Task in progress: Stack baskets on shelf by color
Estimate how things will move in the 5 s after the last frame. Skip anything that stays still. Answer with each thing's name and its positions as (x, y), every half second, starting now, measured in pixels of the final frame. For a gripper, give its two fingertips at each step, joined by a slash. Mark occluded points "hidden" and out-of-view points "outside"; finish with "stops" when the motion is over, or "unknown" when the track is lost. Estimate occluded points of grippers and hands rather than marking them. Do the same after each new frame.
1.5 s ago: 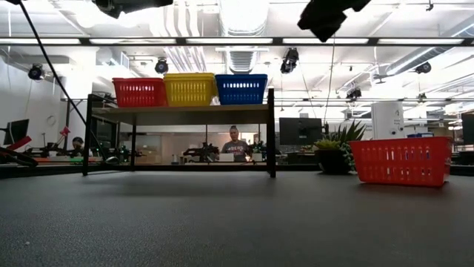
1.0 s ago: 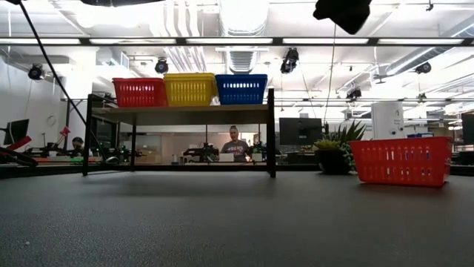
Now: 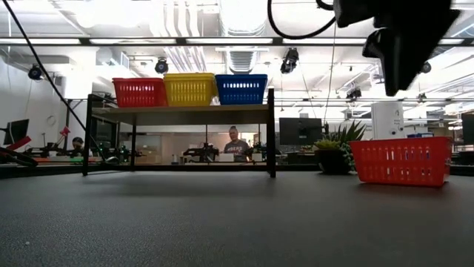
red plastic basket: (401, 161) (400, 161) (400, 162) (350, 153) (277, 148) (228, 159) (223, 161) stops
left gripper: outside outside outside outside (190, 34)/(188, 36) (204, 79)/(201, 79) (203, 81)/(201, 71) (205, 82)/(204, 68) (221, 90)/(224, 77) (235, 119)/(242, 111) (240, 146)/(244, 140)
right gripper: (390, 96)/(404, 90) (405, 127)/(411, 121) (419, 158)/(418, 152) (374, 154)/(372, 149) (292, 147)/(291, 142) (245, 159)/(243, 155) (245, 150)/(240, 146) (261, 110)/(254, 106) (283, 60)/(280, 57) (306, 36)/(305, 32) (310, 36)/(310, 31)

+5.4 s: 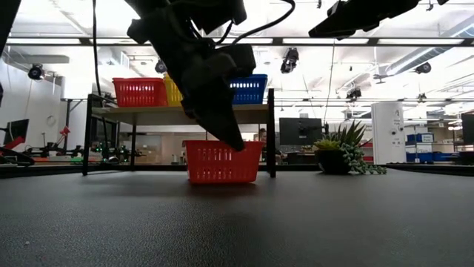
red plastic basket: (223, 161) (227, 138) (229, 81) (230, 2) (198, 25) (166, 49) (151, 64) (149, 71) (145, 80) (143, 88) (142, 90)
left gripper: (240, 151)/(243, 147) (239, 115)/(242, 110) outside outside outside (153, 45)/(155, 42) (152, 52)/(154, 49) (151, 60)/(153, 58) (150, 69)/(153, 67) (145, 74)/(150, 72) outside
right gripper: (310, 36)/(310, 32) (311, 38)/(310, 33) (311, 39)/(310, 35) (312, 40)/(310, 36) (312, 40)/(310, 36) (312, 40)/(310, 36) (312, 40)/(310, 36) (312, 40)/(310, 36) (312, 40)/(310, 36) (312, 40)/(310, 36) (330, 44)/(319, 36)

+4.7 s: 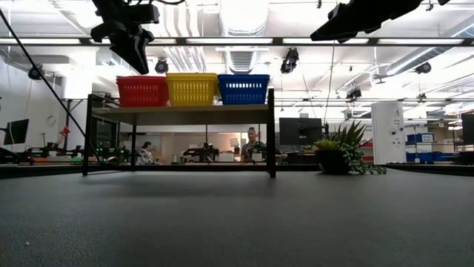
blue plastic basket: hidden hidden hidden hidden hidden hidden (419, 60) (353, 37) (282, 30) (259, 44) (250, 59)
right gripper: (312, 40)/(310, 36) (343, 47)/(325, 36) (374, 54)/(339, 36) (433, 44)/(397, 36) outside outside (429, 40)/(431, 34) outside (263, 24)/(261, 20) (258, 35)/(256, 31) (249, 53)/(247, 50)

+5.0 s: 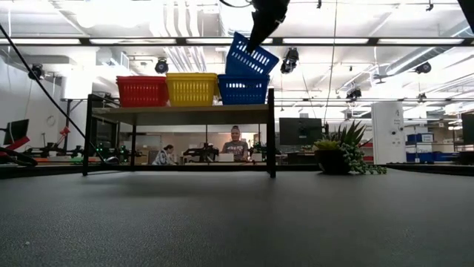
blue plastic basket: (250, 59) (248, 65) (245, 71) (244, 77) (244, 83) stops
left gripper: outside outside outside outside outside outside outside (90, 9)/(86, 7) (91, 9)/(86, 7) (94, 29)/(68, 19) (96, 51)/(51, 32)
right gripper: (249, 53)/(247, 50) (244, 49)/(242, 45) (240, 44)/(238, 41) (233, 41)/(230, 37) (224, 38)/(222, 34) (238, 36)/(236, 33) (285, 36)/(285, 35) (332, 36)/(334, 37) (375, 19)/(378, 22) (381, 38)/(387, 55) (378, 62)/(388, 92)

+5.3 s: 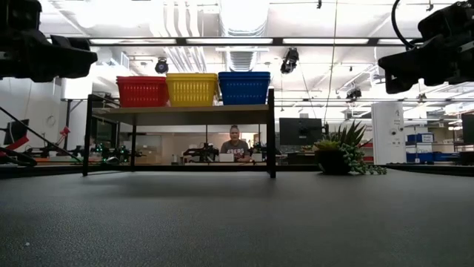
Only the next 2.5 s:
left gripper: (97, 56)/(51, 35) (98, 63)/(52, 40) (98, 67)/(53, 43) stops

